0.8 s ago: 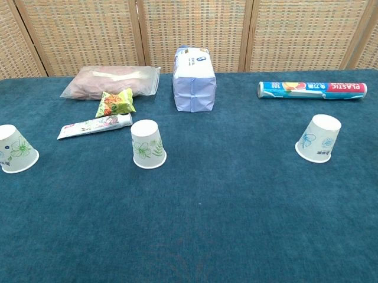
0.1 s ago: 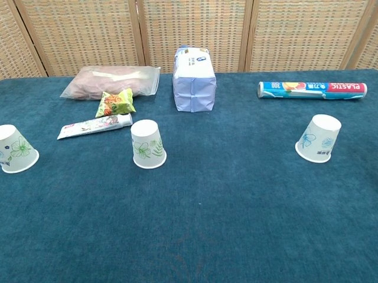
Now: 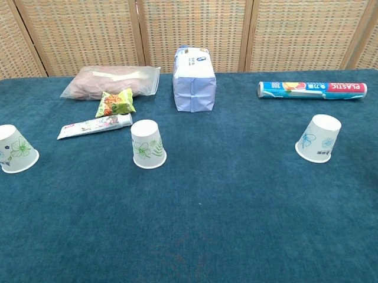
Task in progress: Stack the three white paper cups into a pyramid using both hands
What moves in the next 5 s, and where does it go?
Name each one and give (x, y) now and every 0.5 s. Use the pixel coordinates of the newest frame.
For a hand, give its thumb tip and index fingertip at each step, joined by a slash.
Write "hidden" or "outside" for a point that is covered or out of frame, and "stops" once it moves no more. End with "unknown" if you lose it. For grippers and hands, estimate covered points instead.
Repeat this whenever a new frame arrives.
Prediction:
white paper cup with blue flowers: (318, 139) (318, 139) (317, 138) (275, 128) (209, 128) (185, 136) (188, 142) stops
right robot hand: outside outside (332, 146)/(316, 116) (286, 133)/(273, 105) (219, 133)/(204, 103) (193, 140)/(177, 112) (199, 141)/(176, 104) (253, 129)/(218, 67) outside outside outside

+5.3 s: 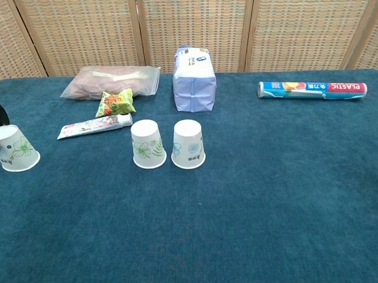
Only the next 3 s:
white paper cup with green flowers: (16, 149) (33, 119) (112, 94) (146, 100) (159, 108) (162, 111) (161, 110)
left robot hand: (0, 151)/(8, 125) (13, 118)/(23, 92) (95, 90)/(108, 63) (133, 95)/(145, 69) (148, 103)/(160, 79) (126, 91)/(139, 52) (87, 68)/(102, 6)

